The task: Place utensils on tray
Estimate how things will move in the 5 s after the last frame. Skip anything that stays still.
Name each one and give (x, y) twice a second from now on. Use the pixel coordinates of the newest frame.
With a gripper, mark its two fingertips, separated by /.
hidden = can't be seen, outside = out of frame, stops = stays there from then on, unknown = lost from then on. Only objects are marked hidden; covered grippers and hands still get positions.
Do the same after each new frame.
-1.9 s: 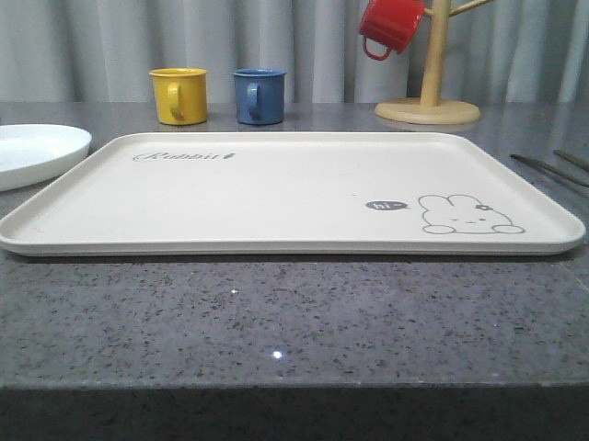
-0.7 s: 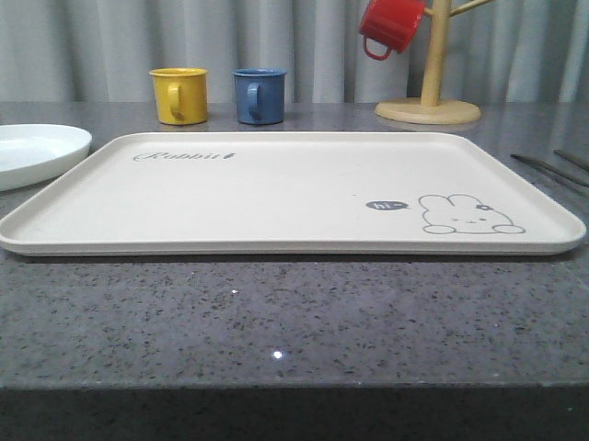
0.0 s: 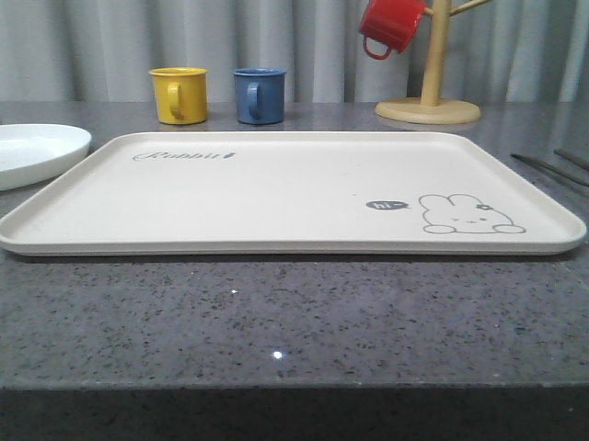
white plate: (18, 156) (18, 156) (55, 162) (116, 172) (177, 182) (190, 186) stops
metal fork: (561, 174) (561, 174) (561, 174) (561, 174) (561, 174) (561, 174) (561, 174) (561, 174) (561, 174) (559, 173) (519, 109)
robot's left gripper: outside outside outside outside (123, 116)/(124, 116) (121, 53)/(151, 52) outside outside stops
robot's right gripper: outside outside outside outside outside outside outside outside (570, 184)/outside outside (551, 110)/(559, 110)

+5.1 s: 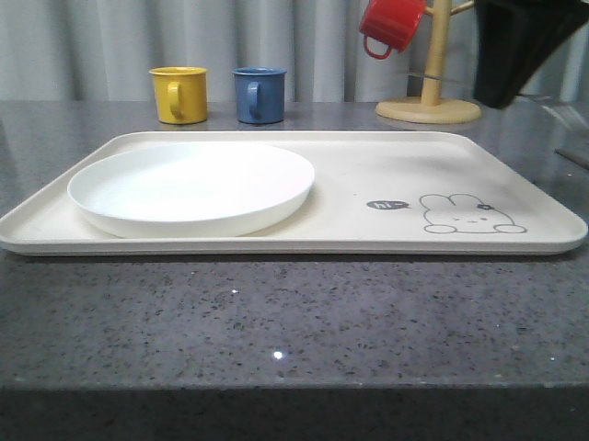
metal fork: (511, 96) (414, 156) (374, 182) (372, 185) stops
metal chopsticks: (578, 162) (578, 162) (578, 162) (578, 162) (578, 162) (578, 162) (577, 162) (562, 150) (514, 143) (445, 175) (415, 188)
robot's right gripper: (499, 92)/(507, 92) (379, 149)/(387, 150) (361, 173)/(372, 175) (387, 107)/(424, 109) outside outside outside outside (483, 129)/(500, 132) (421, 169)/(438, 174) (426, 151)/(460, 158)

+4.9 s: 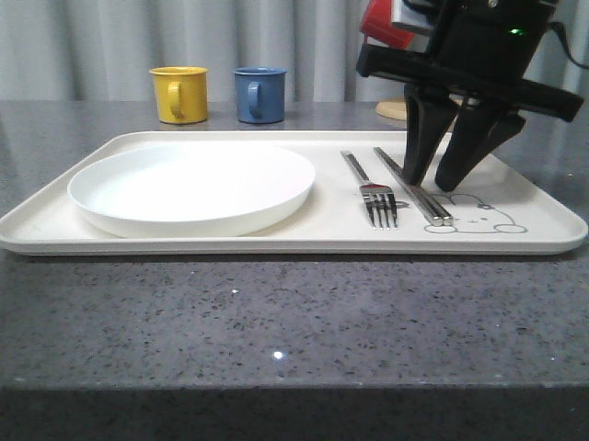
metal spoon: hidden hidden hidden hidden hidden (543, 105) (480, 157) (474, 184) (476, 189) stops
robot's right gripper: (413, 170)/(446, 178) outside outside outside outside outside (459, 143)/(466, 144) (468, 171)/(476, 172) (454, 157)/(488, 161) outside outside

